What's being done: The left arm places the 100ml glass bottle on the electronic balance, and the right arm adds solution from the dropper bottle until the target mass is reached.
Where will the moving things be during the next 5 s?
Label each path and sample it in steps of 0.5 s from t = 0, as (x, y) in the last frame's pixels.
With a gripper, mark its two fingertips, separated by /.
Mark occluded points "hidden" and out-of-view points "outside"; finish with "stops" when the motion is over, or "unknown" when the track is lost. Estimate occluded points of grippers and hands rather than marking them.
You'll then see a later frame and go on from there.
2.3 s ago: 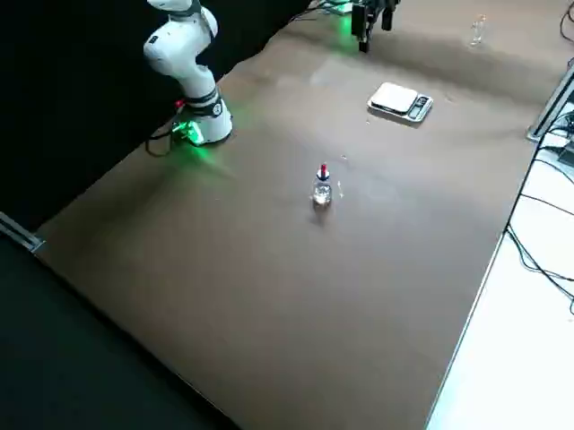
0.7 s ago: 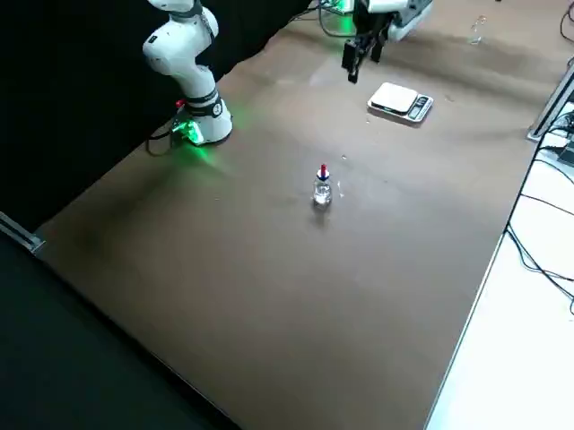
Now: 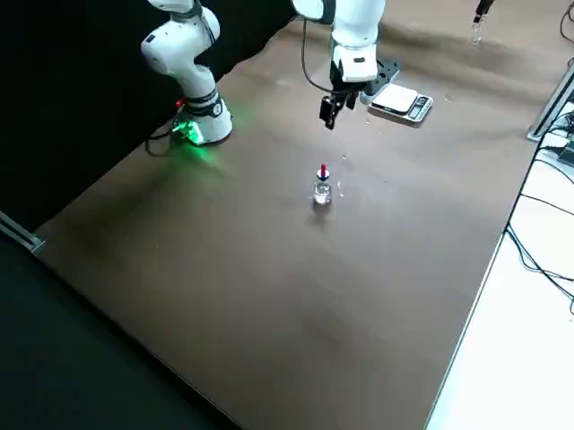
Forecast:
clear glass bottle: (478, 31) (478, 31) (478, 31) (477, 31) (469, 32) (462, 33) (450, 38) (428, 56) (409, 72) (400, 81) (397, 85)
robot's left gripper: (477, 19)/(485, 11) (475, 20)/(481, 14) (476, 21)/(480, 16) (478, 22)/(482, 17) (486, 17)/(490, 13) (480, 10)/(483, 5) (448, 30)/(451, 24) (423, 49)/(426, 43) (406, 63)/(409, 57) (395, 68)/(399, 62) (395, 73)/(399, 68)
robot's right gripper: (330, 127)/(348, 109) (318, 144)/(334, 130) (322, 158)/(333, 148) (320, 168)/(330, 159) (320, 171)/(330, 162) (321, 172)/(329, 164) (322, 173)/(329, 166) (322, 173)/(328, 167) stops

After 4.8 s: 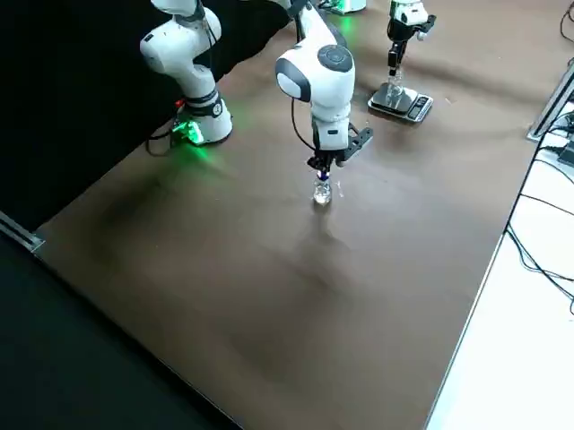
dropper with red bulb: (323, 178) (323, 178) (323, 177) (324, 176) (324, 174) (325, 170) (326, 165) (327, 160) (329, 154) (330, 146) (332, 139)
robot's left gripper: (393, 73)/(397, 67) (398, 73)/(402, 67) (406, 65)/(412, 55) outside outside outside outside outside outside stops
robot's right gripper: (325, 171)/(326, 170) (324, 172)/(325, 171) (324, 172)/(326, 170) (324, 171)/(326, 169) (326, 167)/(328, 165) (326, 163)/(328, 161) (327, 156)/(329, 154) (328, 154)/(330, 152) (328, 149)/(330, 148) (330, 143)/(332, 142) (331, 136)/(333, 134)

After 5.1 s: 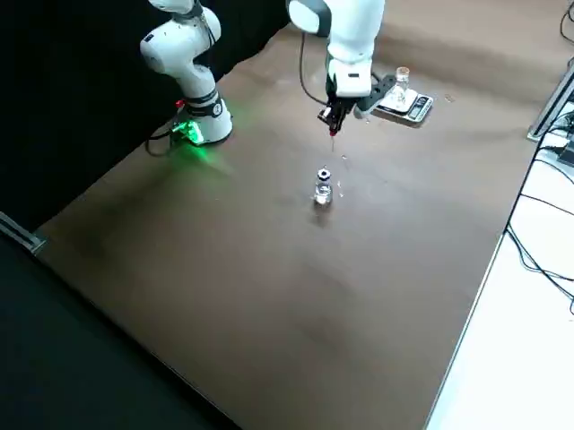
dropper with red bulb: (333, 137) (343, 121) (356, 99) (367, 78) (376, 62) (388, 47) (402, 33) (409, 30) (409, 38) (405, 47) (404, 55)
robot's right gripper: (334, 130)/(336, 128) (344, 114)/(346, 113) (359, 89)/(360, 87) (368, 71)/(370, 69) (377, 55)/(379, 53) (389, 36)/(391, 34) (402, 20)/(404, 18) (412, 22)/(414, 20) (409, 31)/(411, 29) (404, 41)/(406, 39) (404, 49)/(406, 48)

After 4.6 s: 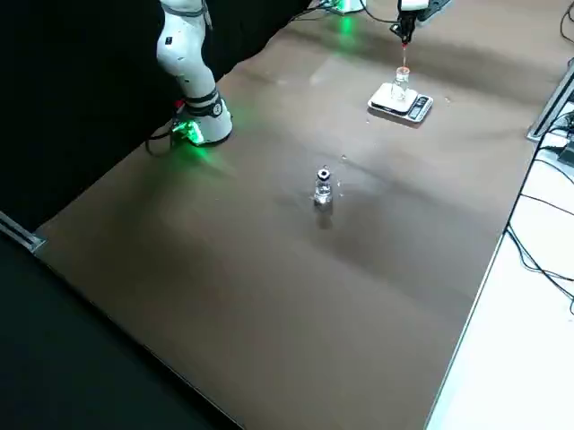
dropper with red bulb: (404, 49) (404, 56) (406, 56) (408, 56) (409, 56) (409, 53) (410, 49) (411, 45) (401, 56) (376, 81) (342, 111)
robot's right gripper: (405, 43)/(407, 41) (404, 50)/(406, 49) (405, 50)/(407, 49) (407, 50)/(408, 49) (410, 50)/(411, 49) (409, 49)/(410, 48) (409, 46)/(410, 45) (410, 36)/(411, 36) (406, 45)/(408, 44) (375, 74)/(376, 73) (338, 107)/(340, 106)

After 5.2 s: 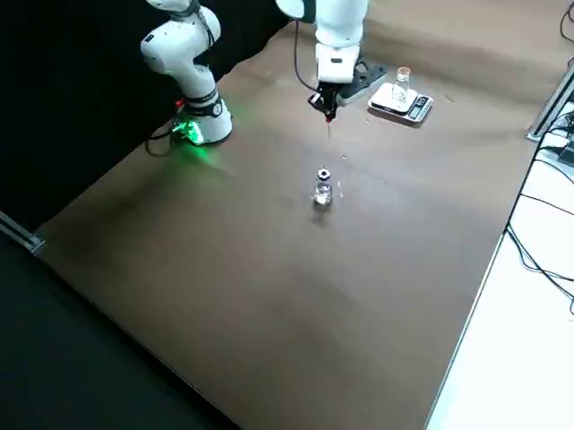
dropper with red bulb: (328, 123) (326, 134) (323, 146) (321, 156) (322, 159) (322, 162) stops
robot's right gripper: (330, 116)/(331, 116) (324, 135)/(325, 134) (324, 142)/(325, 141) (321, 149)/(322, 148) (322, 152)/(323, 151) (322, 156)/(323, 155) stops

